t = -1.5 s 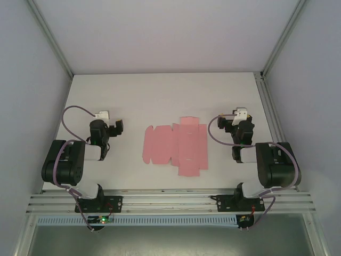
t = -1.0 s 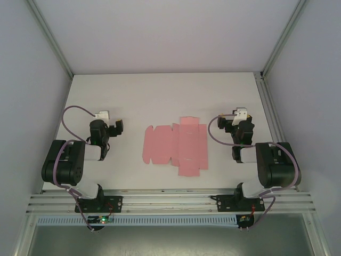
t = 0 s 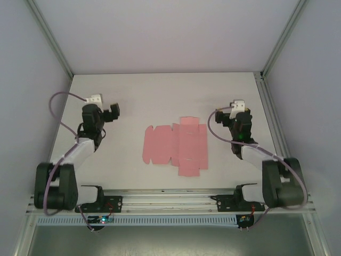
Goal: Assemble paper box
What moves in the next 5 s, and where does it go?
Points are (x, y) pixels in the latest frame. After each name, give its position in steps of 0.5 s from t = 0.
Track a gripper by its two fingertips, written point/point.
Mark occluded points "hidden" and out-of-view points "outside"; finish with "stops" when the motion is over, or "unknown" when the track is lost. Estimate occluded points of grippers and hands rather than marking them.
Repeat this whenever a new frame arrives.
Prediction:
pink paper box: (177, 146) (177, 145) (177, 145) (178, 144) (178, 142) (177, 141) (177, 141) (176, 139) (176, 138) (179, 136) (180, 132)
robot's left gripper: (97, 106)/(115, 104) (124, 130)/(138, 127) (136, 142)/(150, 138) (138, 142)/(152, 138) (141, 152)/(154, 148) (145, 146)/(157, 145) (142, 148)/(153, 147) (147, 148)/(157, 147) (152, 145)/(160, 142) (156, 133)/(159, 132) (155, 132)/(155, 132)
robot's right gripper: (220, 108)/(239, 107) (194, 125)/(207, 125) (190, 137)/(200, 137) (193, 135)/(202, 135) (193, 133)/(201, 134) (192, 133)/(200, 133) (192, 133)/(200, 133) (191, 132)/(199, 133) (191, 132)/(199, 132) (190, 132)/(198, 133) (190, 130)/(204, 130)

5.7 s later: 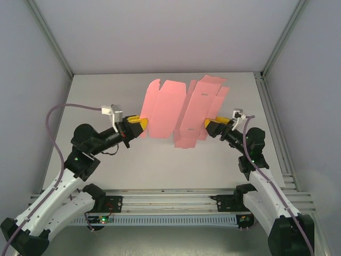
pink paper box: (184, 110) (180, 109) (176, 107) (171, 111) (169, 137) (172, 151) (172, 148) (171, 147) (171, 146) (170, 144) (169, 142)
robot's left gripper: (146, 121)/(147, 121) (142, 122)/(142, 122) (138, 124)/(138, 124) (113, 121)/(127, 125) (95, 127)/(114, 125) (109, 122)/(128, 118) (132, 121)/(147, 123) (143, 120)/(155, 124) (143, 123)/(155, 126) (137, 124)/(151, 126) (143, 123)/(150, 123)
robot's right gripper: (206, 120)/(215, 117) (202, 124)/(206, 116) (204, 122)/(204, 120) (200, 119)/(200, 119) (189, 135)/(189, 134) (184, 131)/(184, 131) (181, 129)/(181, 129) (178, 125)/(178, 125) (178, 123)/(178, 123) stops

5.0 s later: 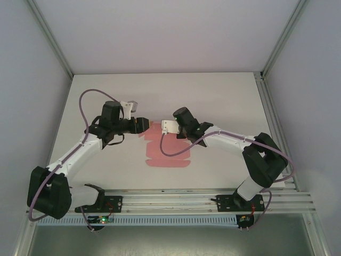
pink paper box: (169, 142) (170, 140) (170, 138) (171, 135) (170, 134) (170, 130) (167, 126) (161, 122) stops
robot's left gripper: (143, 123)/(150, 123) (155, 124)/(160, 124) (158, 124)/(164, 123) (159, 122)/(164, 119) (134, 127)/(144, 123) (130, 134)/(141, 130) (123, 130)/(134, 126) (128, 118)/(137, 115) (135, 113)/(143, 112) (138, 102)/(146, 102) (142, 106)/(148, 105)
robot's right gripper: (177, 122)/(177, 122) (178, 120)/(178, 120) (179, 119)/(179, 118) (180, 118)/(180, 117) (180, 117)/(180, 116) (181, 113)/(181, 113) (183, 105)/(183, 105) (187, 109)/(187, 109) (185, 113)/(185, 112) (183, 117)/(183, 116) (184, 118)/(184, 118)

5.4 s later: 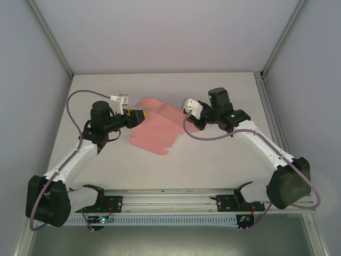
pink paper box: (160, 124) (164, 125) (166, 127) (169, 131) (170, 134) (170, 134) (172, 134) (174, 133) (175, 133) (178, 133) (178, 133)
robot's left gripper: (141, 112)/(147, 113) (152, 115)/(153, 115) (155, 118)/(155, 118) (160, 121)/(160, 121) (161, 123)/(165, 125) (139, 127)/(157, 129) (110, 129)/(127, 122) (126, 122)/(142, 116) (143, 122)/(152, 120) (154, 121)/(161, 121) (155, 125)/(163, 126)
robot's right gripper: (184, 115)/(185, 115) (187, 114)/(187, 114) (185, 117)/(185, 117) (187, 121)/(187, 121) (188, 123)/(188, 123) (181, 120)/(181, 120) (181, 117)/(181, 117) (181, 112)/(181, 112) stops

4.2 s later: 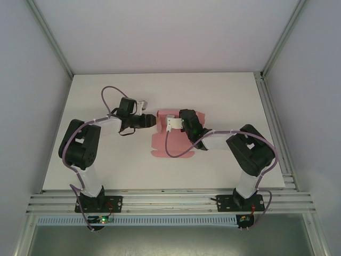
robot's left gripper: (151, 122)/(157, 121) (154, 121)/(162, 122) (157, 125)/(164, 126) (161, 122)/(164, 123) (160, 118)/(161, 118) (160, 118)/(161, 119) (167, 125)/(168, 126) (166, 120)/(167, 120) stops
robot's right gripper: (182, 111)/(182, 111) (184, 112)/(184, 111) (183, 112)/(183, 112) (183, 114)/(183, 114) (182, 118)/(183, 114) (183, 127)/(190, 108) (193, 105)/(210, 93) (196, 115)/(213, 103) (190, 127)/(205, 113) (189, 131)/(202, 115) (187, 125)/(202, 109)

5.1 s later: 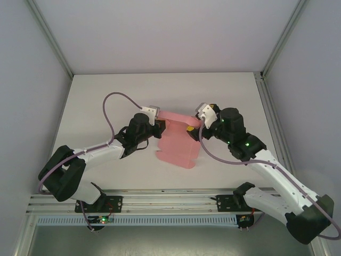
pink paper box: (178, 138) (177, 133) (177, 133) (178, 130) (182, 126) (184, 123) (185, 122) (186, 122) (186, 122) stops
robot's right gripper: (189, 125)/(203, 109) (196, 113)/(201, 109) (190, 116)/(190, 116) (179, 108)/(181, 107) (187, 110)/(194, 108) (199, 118)/(208, 116) (197, 113)/(206, 112) (198, 107)/(200, 107) (198, 109)/(203, 109) (195, 110)/(201, 109) (190, 110)/(194, 108)

